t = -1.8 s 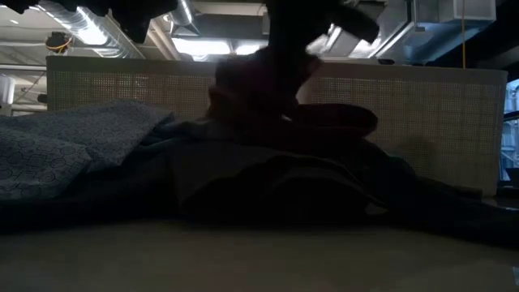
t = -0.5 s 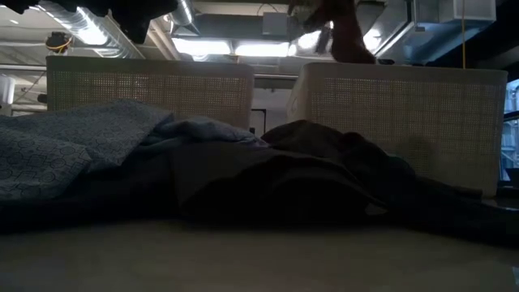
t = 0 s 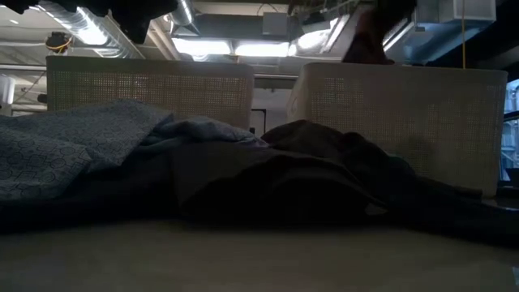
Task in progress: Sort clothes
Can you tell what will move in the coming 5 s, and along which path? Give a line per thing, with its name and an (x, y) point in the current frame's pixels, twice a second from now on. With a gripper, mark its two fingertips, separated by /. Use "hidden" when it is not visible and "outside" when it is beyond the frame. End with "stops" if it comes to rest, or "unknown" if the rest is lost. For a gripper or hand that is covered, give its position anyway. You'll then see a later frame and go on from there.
dark gray garment: (277, 174) (277, 174) (277, 174) (277, 174) (277, 174) (277, 174) (277, 175) (277, 176) (277, 176) (278, 173) (276, 163)
black and teal sock: (426, 199) (426, 199) (426, 199) (426, 199) (426, 199) (426, 199) (426, 199) (426, 199) (426, 199) (423, 195) (403, 172)
white mesh basket: (397, 130) (397, 130) (401, 129) (405, 129) stops
robot's right gripper: (374, 21)/(373, 19) (390, 81)/(389, 80) (384, 105)/(383, 104) (380, 93)/(374, 85) (334, 26)/(330, 23) (313, 23)/(300, 19) (308, 101)/(286, 89) (307, 157)/(285, 141) (302, 185)/(299, 183) (303, 175)/(301, 174) (290, 109)/(289, 108)

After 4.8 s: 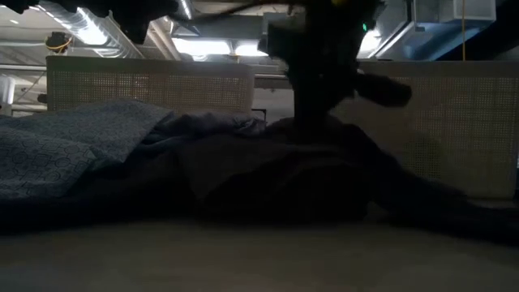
dark gray garment: (279, 171) (271, 152) (264, 132) (267, 109) (278, 97) (290, 88) (303, 81) (326, 56) (345, 22) (385, 31) (397, 41)
light blue patterned shirt: (101, 148) (97, 139) (93, 128) (93, 109) (93, 116) (95, 128) (105, 141) (118, 158) stops
black and teal sock: (422, 193) (376, 139) (330, 85) (285, 30) (249, 104) (227, 194) (249, 218) (280, 222) stops
robot's left gripper: (176, 5)/outside (176, 5)/outside (176, 5)/outside (176, 5)/outside (176, 5)/outside (194, 9)/outside (217, 42)/(216, 29) (216, 58)/(215, 48) stops
robot's right gripper: (298, 134)/(297, 134) (283, 82)/(282, 81) (279, 40)/(278, 39) outside outside outside outside outside outside outside outside

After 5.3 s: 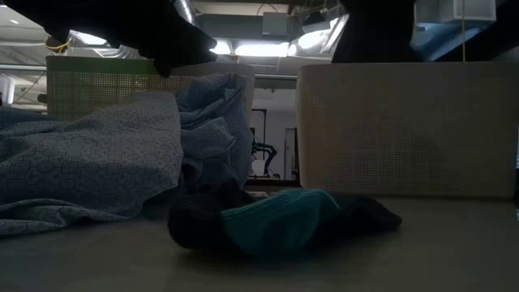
dark gray garment: (377, 49) (358, 69) hidden hidden hidden hidden hidden hidden hidden hidden hidden
robot's left gripper: (216, 56)/(216, 47) (216, 56)/(216, 46) (216, 56)/(216, 46) (216, 56)/(216, 47) (216, 56)/(216, 46) (216, 57)/(216, 47) (216, 57)/(216, 47) (216, 57)/(216, 47) (212, 60)/(210, 50) (173, 57)/(167, 43) (162, 83)/(160, 73)
robot's right gripper: outside outside (375, 64)/(375, 63) (371, 119)/(371, 118) (370, 136)/(369, 135) (372, 137)/(368, 131) (366, 88)/(359, 81) (334, 40)/(327, 34) (288, 3)/outside (221, 49)/(216, 39) (154, 97)/(159, 84)

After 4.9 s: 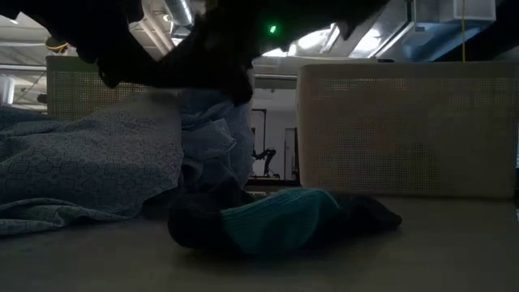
light blue patterned shirt: (122, 159) (138, 164) (153, 169) (166, 174) (171, 174) (174, 174) (185, 167) (203, 154) (224, 122) (311, 101) (344, 59)
black and teal sock: (280, 222) (307, 223) (334, 224) (355, 225) (357, 225) (358, 225) (362, 224) (369, 224) stops
robot's right gripper: (153, 80)/(158, 67) (236, 194)/(227, 177) (347, 179)/(322, 168) (215, 64)/(207, 53) (220, 197)/(209, 181) (227, 208)/(220, 198) (235, 191)/(235, 191) (246, 76)/(245, 75) outside outside outside

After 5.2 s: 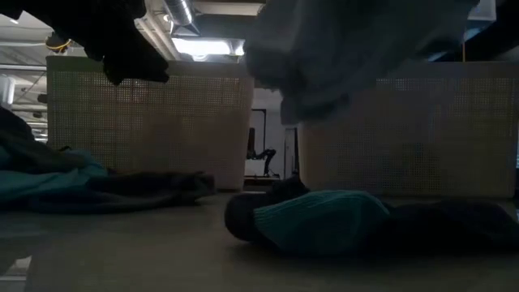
light blue patterned shirt: (353, 36) (391, 25) (393, 36) (384, 60) hidden hidden hidden hidden hidden hidden hidden
robot's left gripper: (168, 78)/(167, 68) (170, 76)/(170, 67) (180, 59)/(181, 51) stops
robot's right gripper: outside outside outside outside (351, 64)/(351, 64) (353, 122)/(352, 122) (356, 120)/(354, 116) (343, 52)/(341, 47) outside (361, 35)/(325, 39) (389, 164)/(324, 153)

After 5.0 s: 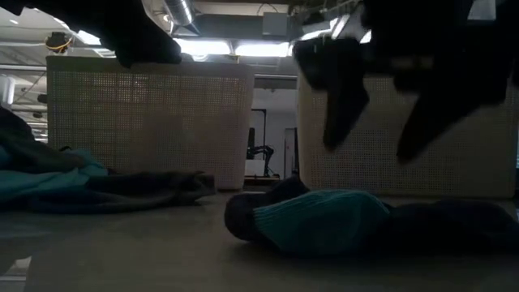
black and teal sock: (369, 224) (369, 224) (369, 217) (341, 204) (318, 29) (337, 20) hidden hidden hidden hidden hidden
robot's right gripper: (387, 151)/(322, 141) (355, 184)/(325, 178) (365, 228)/(347, 223) (340, 185)/(339, 185) (318, 13)/(318, 13) (335, 7)/(335, 6) (332, 30)/(331, 28) (306, 15)/(297, 16) (237, 73)/(228, 67) (197, 150)/(191, 139) (196, 189)/(192, 179)

